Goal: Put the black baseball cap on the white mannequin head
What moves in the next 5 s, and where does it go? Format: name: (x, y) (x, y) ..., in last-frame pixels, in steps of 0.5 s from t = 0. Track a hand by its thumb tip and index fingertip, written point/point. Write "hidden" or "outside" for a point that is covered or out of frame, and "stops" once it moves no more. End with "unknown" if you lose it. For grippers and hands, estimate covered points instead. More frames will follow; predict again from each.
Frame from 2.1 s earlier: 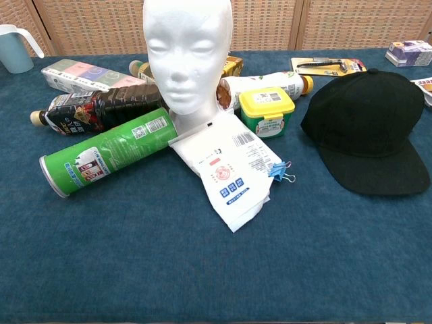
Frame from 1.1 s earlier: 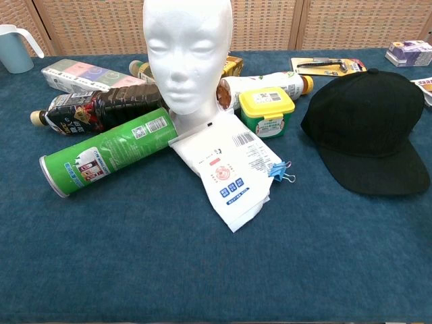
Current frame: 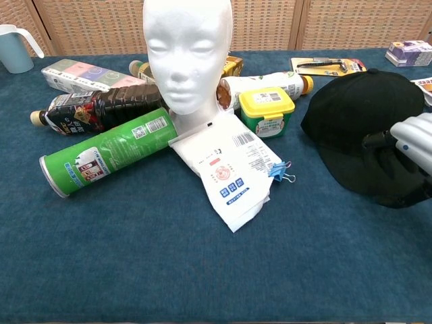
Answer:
black baseball cap: (367, 130) (367, 130) (364, 127) (359, 122) (350, 109) (341, 92) (341, 89) (342, 84) (349, 78) (354, 53) (342, 16)
five-fingered robot hand: (377, 199)/(373, 178) (383, 199)/(381, 176) (386, 190)/(386, 170) (382, 178)/(382, 158) (374, 152)/(374, 127) (366, 119)/(365, 87) (363, 119)/(365, 96) (370, 110)/(376, 93) (378, 101)/(381, 72) (387, 65)/(385, 25) outside

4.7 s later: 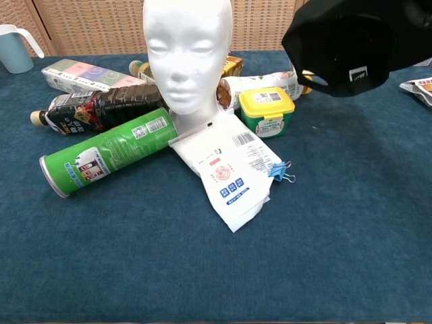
black baseball cap: (354, 39) (334, 0) (283, 0) (267, 0) (243, 0) (216, 0) (208, 0) (204, 2) (198, 8) (192, 11) (190, 14)
five-fingered robot hand: (391, 44)/(388, 1) outside outside outside outside outside outside (215, 0)/(219, 0) (201, 4)/(205, 0) (188, 8)/(192, 0) (181, 14)/(185, 0)

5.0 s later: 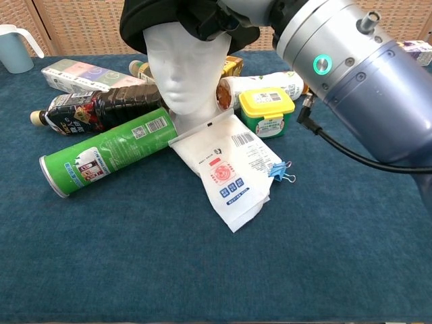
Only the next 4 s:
five-fingered robot hand: (181, 14)/(185, 0) (167, 14)/(173, 0) (181, 8)/(186, 0) (203, 8)/(212, 0) (230, 43)/(242, 3) (288, 61)/(302, 6) outside outside outside

